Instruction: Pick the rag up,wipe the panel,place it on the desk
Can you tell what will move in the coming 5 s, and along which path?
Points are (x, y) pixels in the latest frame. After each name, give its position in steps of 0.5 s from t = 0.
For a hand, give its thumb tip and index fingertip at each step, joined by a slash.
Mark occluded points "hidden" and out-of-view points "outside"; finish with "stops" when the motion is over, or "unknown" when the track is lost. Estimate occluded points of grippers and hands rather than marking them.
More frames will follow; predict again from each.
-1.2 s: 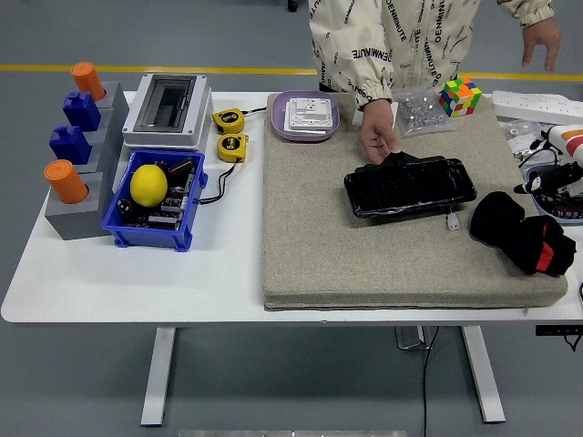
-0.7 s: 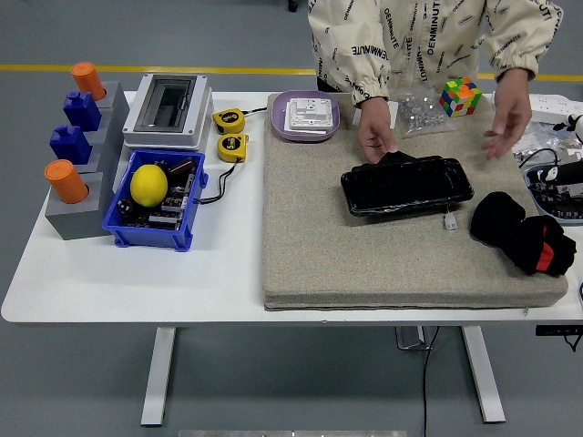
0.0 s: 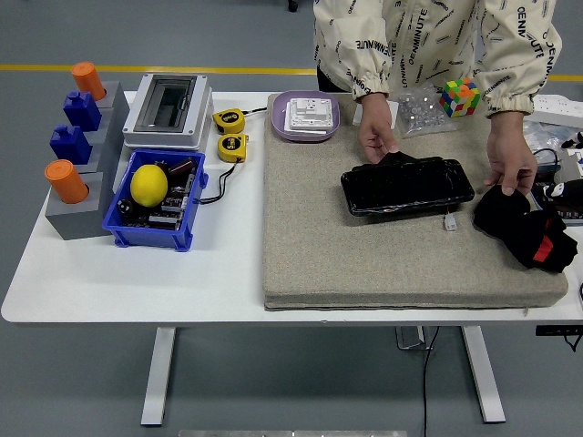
human hand on the right: (507, 193)/(491, 187) (504, 188)/(483, 188) (505, 187)/(484, 191) (505, 128)/(494, 137) (508, 49)/(518, 61) (512, 71)/(531, 82) (516, 83)/(528, 94) (520, 83)/(527, 94) (520, 83)/(527, 94) (520, 84)/(528, 94) (515, 86)/(531, 94)
five-fingered robot hand: (563, 146)/(544, 190) (556, 154)/(529, 197) (546, 156)/(524, 198) (543, 155)/(523, 197) (554, 124)/(527, 168) (574, 68)/(544, 110) (581, 55)/(565, 87) outside outside outside outside

